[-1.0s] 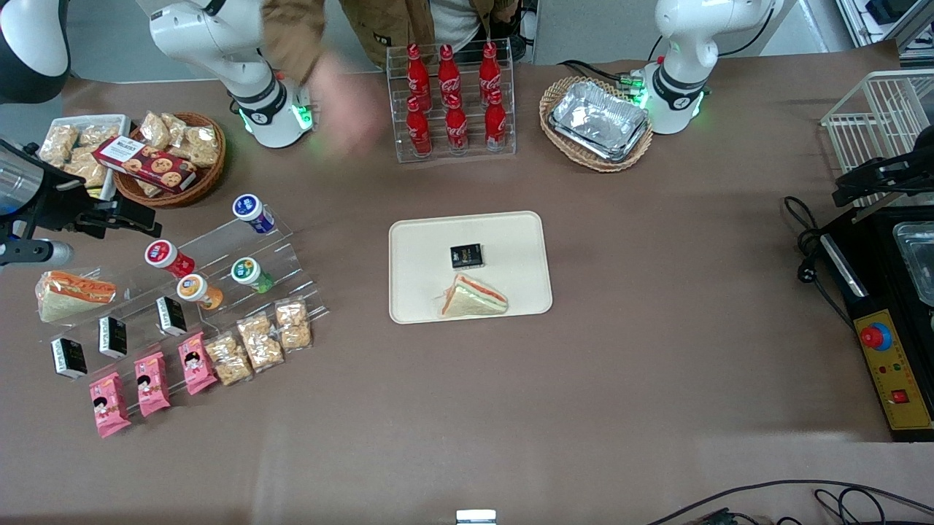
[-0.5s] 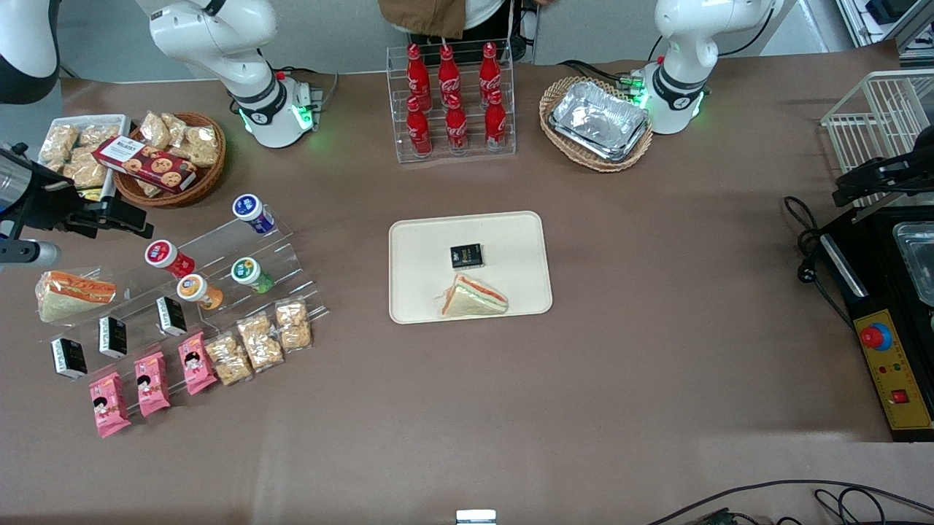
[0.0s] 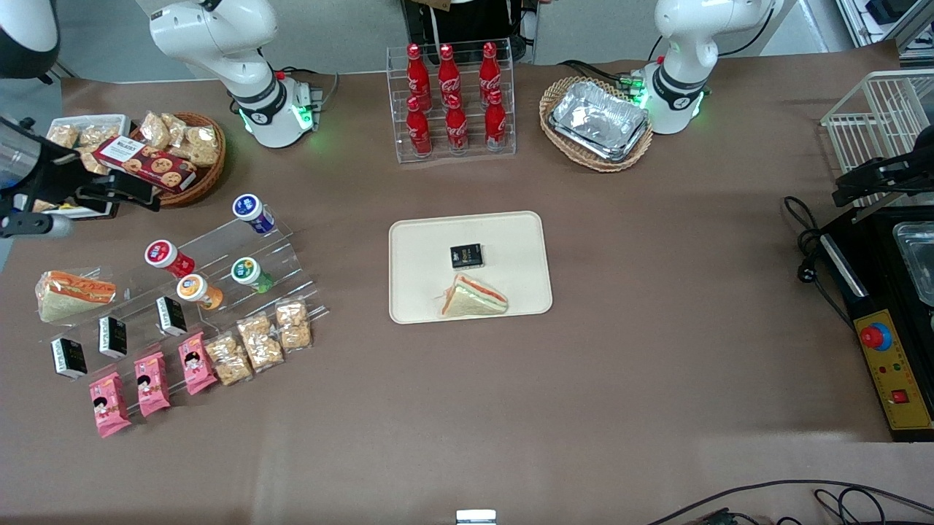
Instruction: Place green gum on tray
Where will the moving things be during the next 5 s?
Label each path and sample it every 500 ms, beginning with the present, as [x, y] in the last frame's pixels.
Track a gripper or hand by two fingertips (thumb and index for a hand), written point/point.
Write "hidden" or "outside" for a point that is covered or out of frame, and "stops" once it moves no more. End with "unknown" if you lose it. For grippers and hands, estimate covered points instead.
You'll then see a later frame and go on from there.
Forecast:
green gum bottle: [251, 274] [251, 274] [251, 274] [251, 274] [251, 274] [240, 268] [200, 239] [211, 212] [302, 207] [369, 224] [397, 236]
hand on the left: outside [447, 13]/[444, 25] outside outside [398, 4]/[395, 12] [425, 2]/[420, 6] [430, 1]/[424, 7] [417, 4]/[412, 12] [420, 6]/[416, 15] outside outside
hand on the right: outside outside outside outside [528, 17]/[533, 28] [498, 7]/[503, 15] [481, 5]/[486, 14] [508, 12]/[515, 22] [502, 13]/[509, 23] outside outside
gripper: [108, 208]/[157, 206] [171, 219]/[214, 215] [202, 250]/[243, 248] [223, 270]/[262, 269] [233, 275]/[266, 274] [228, 272]/[253, 271] [176, 236]/[205, 234] [166, 208]/[197, 207] [291, 191]/[321, 192] [362, 213]/[388, 215] [385, 227]/[408, 228]

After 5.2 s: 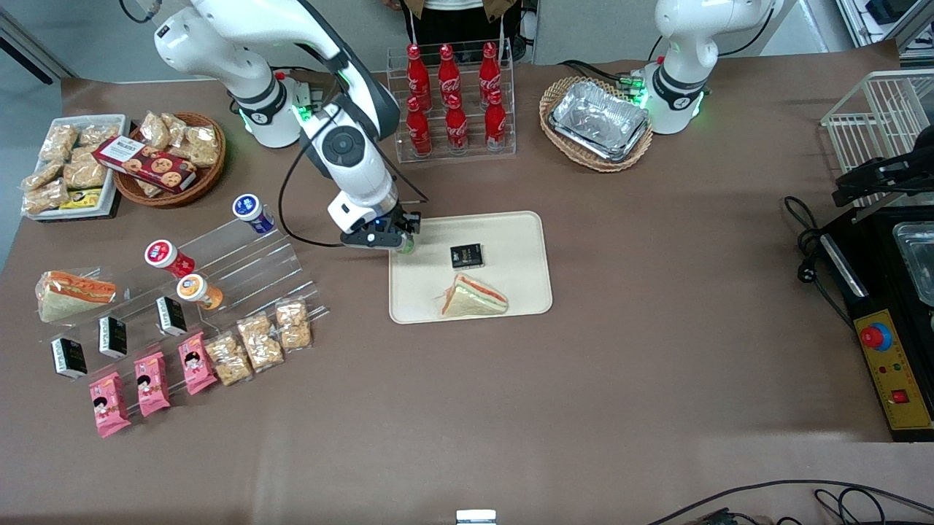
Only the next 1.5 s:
gripper: [390, 235]/[412, 236] [400, 239]/[422, 241] [397, 239]/[431, 243] [330, 250]/[369, 255]

